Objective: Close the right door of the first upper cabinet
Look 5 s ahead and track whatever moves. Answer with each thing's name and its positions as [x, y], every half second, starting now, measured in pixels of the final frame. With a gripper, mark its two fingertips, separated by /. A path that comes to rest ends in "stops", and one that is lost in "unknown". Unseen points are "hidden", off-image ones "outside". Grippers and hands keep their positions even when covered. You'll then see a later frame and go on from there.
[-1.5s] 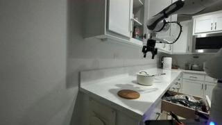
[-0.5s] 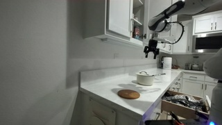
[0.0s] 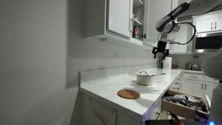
gripper: [163, 60]/[155, 59] [172, 59]/[163, 59] [182, 58]/[171, 58] [192, 54]/[180, 55] [199, 48]/[186, 49] [205, 43]/[193, 44] [205, 40]/[195, 42] [199, 37]/[190, 39] [194, 36]/[186, 38] [190, 35]/[182, 37] [188, 33]/[180, 36]

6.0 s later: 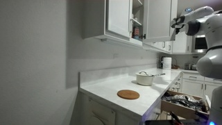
white cabinet door: [161, 20] [161, 20] [160, 20] [160, 19] [158, 19] [156, 19] [154, 19] [153, 19] [151, 19] stops
gripper: [177, 33]/[176, 34] [174, 34]/[174, 34] [172, 36]/[172, 36] [167, 35]/[167, 35] [161, 35]/[161, 35] [160, 36]/[160, 36] [160, 36]/[160, 36] [159, 37]/[159, 37] [158, 37]/[158, 37] stops

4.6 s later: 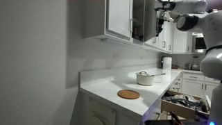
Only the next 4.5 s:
white cabinet door: [150, 19] [150, 19] [151, 19] [152, 19] [152, 19] [147, 19] [141, 20] [140, 20] stops
gripper: [157, 37]/[157, 37] [158, 37]/[156, 37] [160, 37]/[156, 36] [161, 32]/[157, 32] [159, 32]/[156, 31] [156, 27]/[155, 25] [154, 26]/[154, 24] [153, 32]/[152, 31] [155, 36]/[154, 34] [160, 38]/[158, 36]

